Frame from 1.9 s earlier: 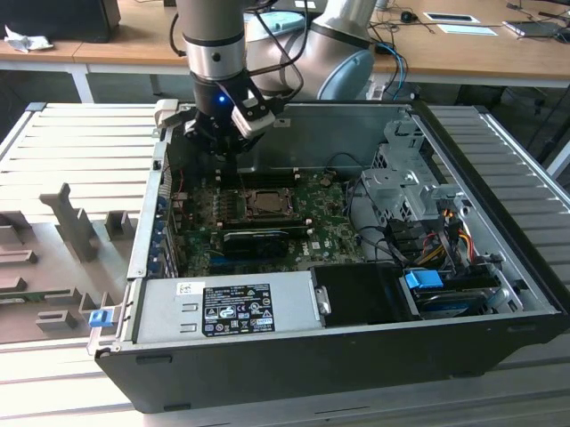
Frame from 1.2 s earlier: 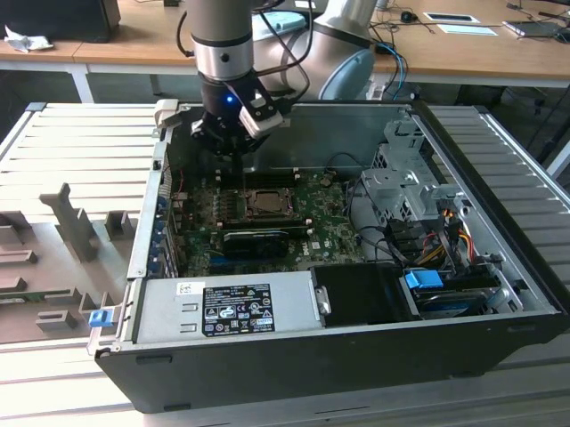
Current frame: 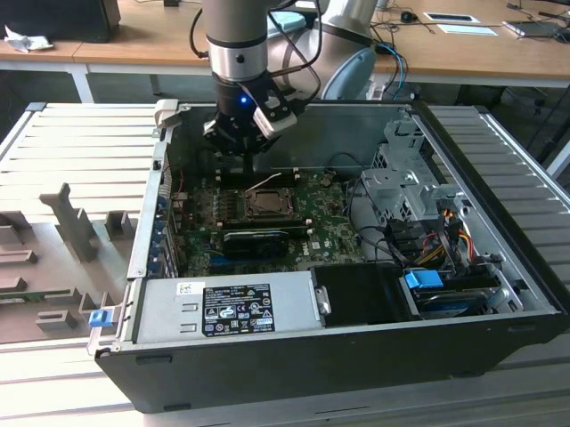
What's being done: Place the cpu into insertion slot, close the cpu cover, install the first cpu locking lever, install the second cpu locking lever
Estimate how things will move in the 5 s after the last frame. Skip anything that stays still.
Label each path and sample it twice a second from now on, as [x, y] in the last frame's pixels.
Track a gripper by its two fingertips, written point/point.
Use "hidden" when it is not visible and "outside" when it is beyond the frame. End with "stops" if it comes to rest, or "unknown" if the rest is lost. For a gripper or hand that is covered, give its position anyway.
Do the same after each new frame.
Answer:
gripper: [249, 178]/[248, 178] [255, 179]/[255, 179] [261, 177]/[261, 177] [262, 179]/[262, 179] stops

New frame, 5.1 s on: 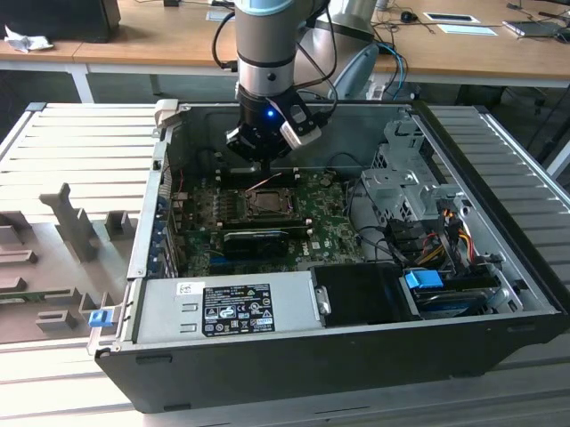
gripper: [266, 181]/[265, 181] [266, 181]/[265, 181] [267, 181]/[267, 181] [270, 184]/[269, 184] [272, 184]/[272, 184] [276, 186]/[275, 186] [276, 188]/[275, 188] [276, 190]/[276, 190] stops

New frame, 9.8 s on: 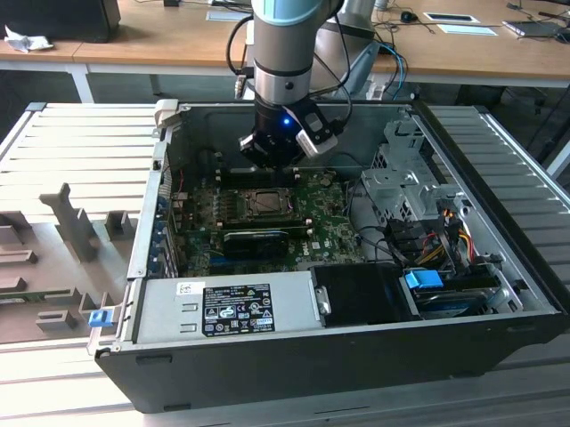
gripper: [278, 186]/[278, 187] [279, 189]/[278, 189] [279, 183]/[279, 183] [279, 182]/[279, 182] [281, 190]/[281, 190] [282, 194]/[281, 194] [282, 197]/[282, 197] [283, 199]/[282, 199] stops

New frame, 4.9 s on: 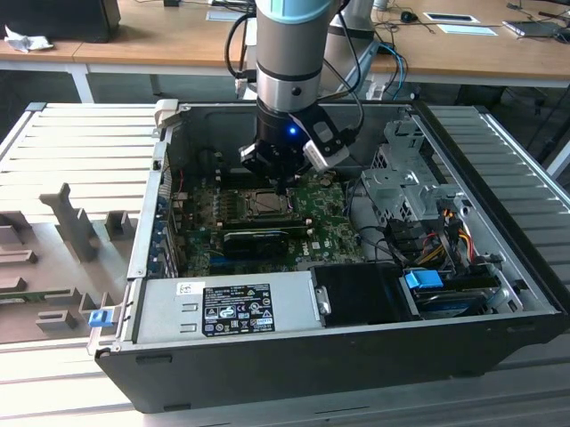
gripper: [283, 201]/[283, 201] [281, 208]/[280, 208] [281, 210]/[281, 211] [281, 214]/[281, 214] [272, 216]/[271, 216] [263, 220]/[262, 220] [260, 225]/[260, 225] [255, 225]/[255, 225] [254, 224]/[254, 224] stops

